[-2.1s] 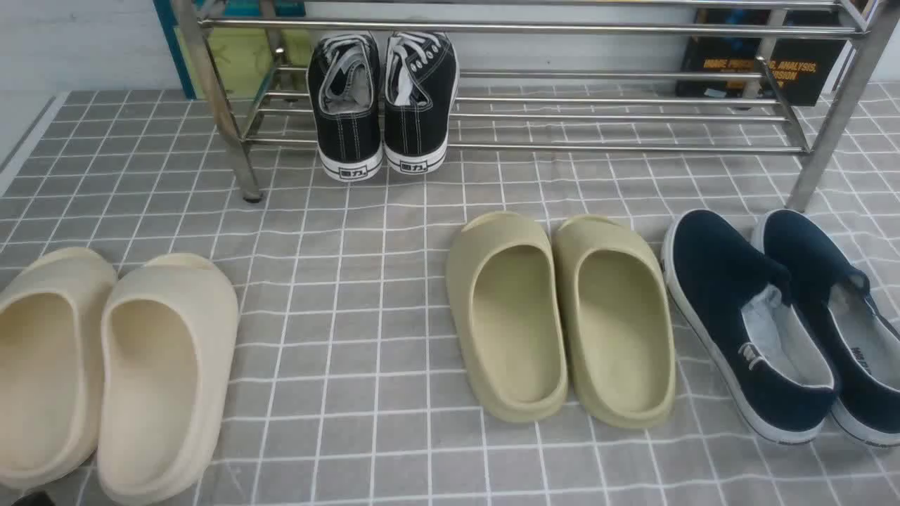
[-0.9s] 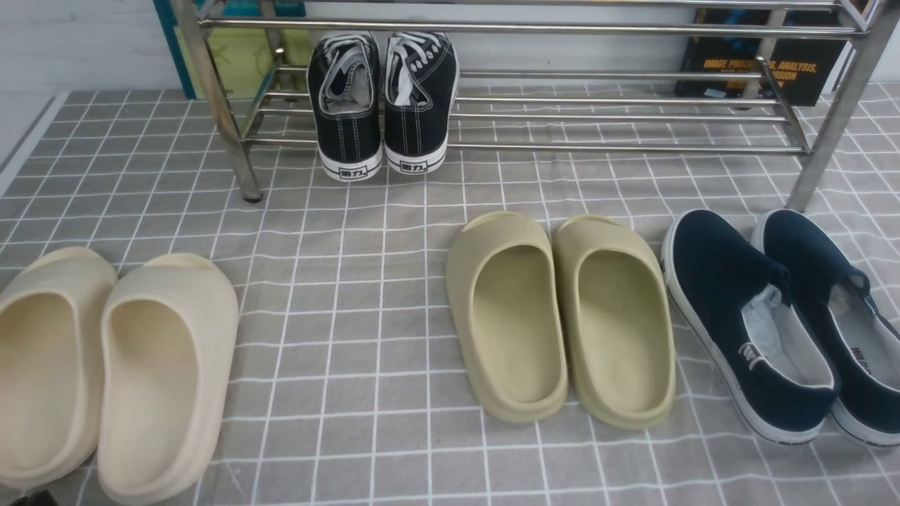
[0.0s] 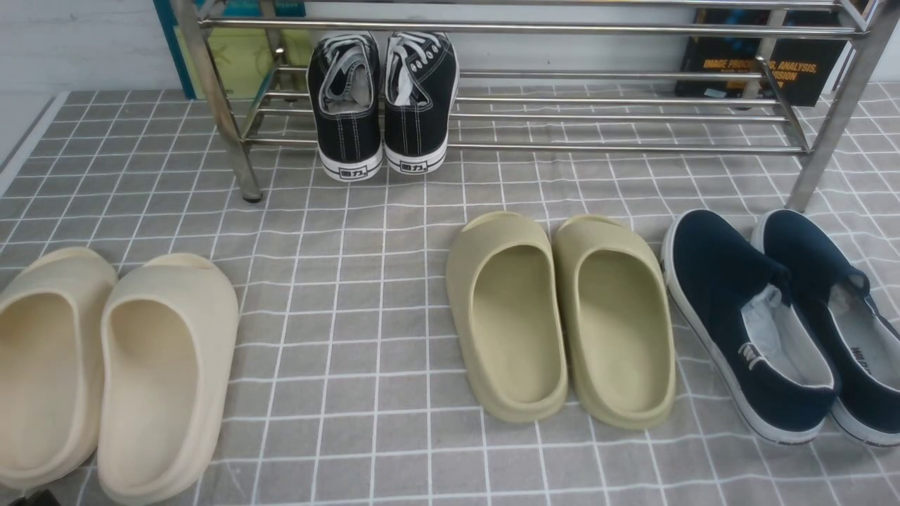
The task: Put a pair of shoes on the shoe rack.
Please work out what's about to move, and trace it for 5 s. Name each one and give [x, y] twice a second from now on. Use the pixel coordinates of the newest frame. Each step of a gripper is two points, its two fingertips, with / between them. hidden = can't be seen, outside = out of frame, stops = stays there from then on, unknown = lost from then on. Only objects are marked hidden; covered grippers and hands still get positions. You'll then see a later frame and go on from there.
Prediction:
navy slip-on shoe: [750, 325] [750, 325] [750, 325] [750, 325] [750, 325] [750, 325] [749, 324] [745, 298] [722, 211] [673, 150] [668, 115]
robot's right gripper: outside outside outside outside outside [851, 397]/[860, 391] [754, 405]/[794, 379] [774, 393]/[779, 390] [721, 274]/[725, 271] [665, 196]/[669, 194] [653, 174]/[658, 171]

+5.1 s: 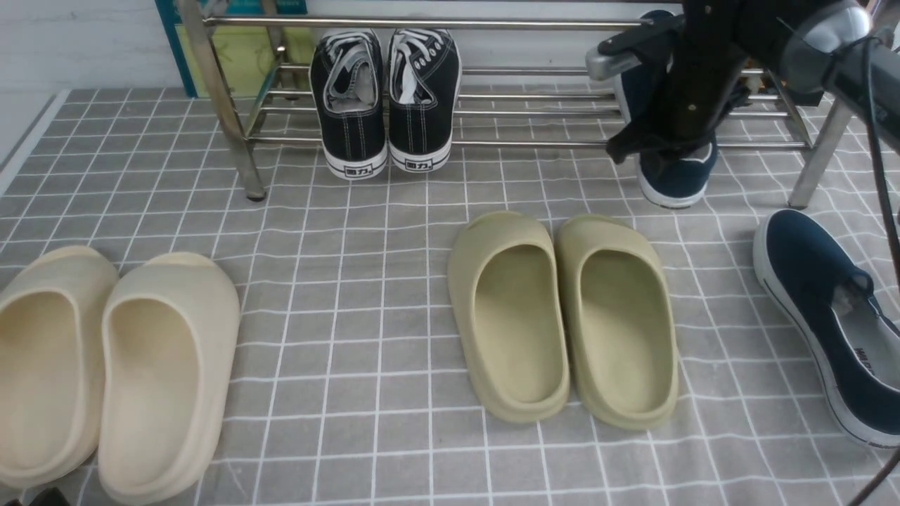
navy slip-on shoe: [668, 111] [661, 110] [658, 107] stops
navy slip-on shoe: [840, 326] [840, 326] [840, 326] [840, 326] [840, 326] [840, 326] [840, 326] [831, 318] [830, 183] [796, 161] [770, 121]
robot's right gripper: [654, 173]/[662, 169] [675, 104]/[715, 88] [710, 217]/[711, 217] [669, 157]/[669, 157] [761, 168]/[766, 165] [860, 328]/[877, 322] [823, 378]/[874, 360] [848, 373]/[852, 372] [852, 253]/[856, 251] [819, 217]/[823, 216] [775, 166]/[778, 165]

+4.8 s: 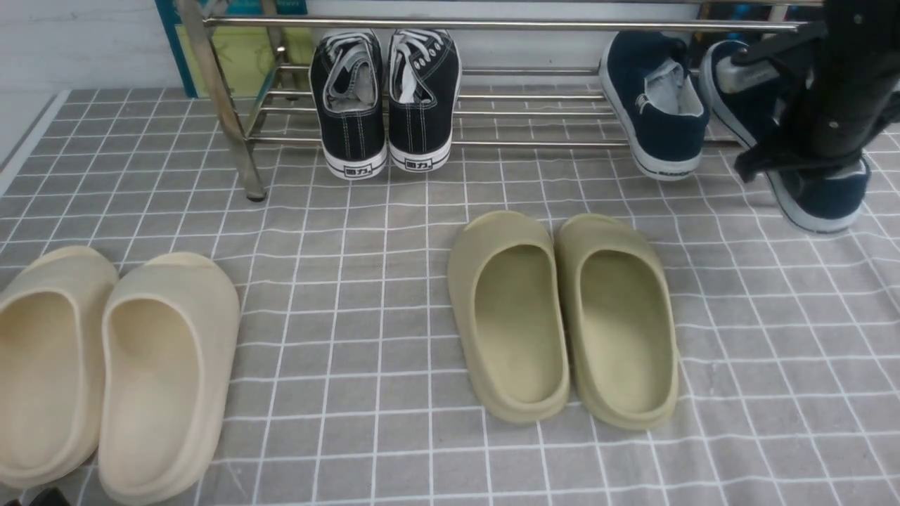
navy slip-on shoe: [783, 136] [751, 97] [742, 94] stops
robot's right gripper: [791, 184]/[795, 183] [747, 140]/[750, 139] [733, 137]/[753, 130] [769, 92]/[808, 79] outside outside outside outside outside outside outside

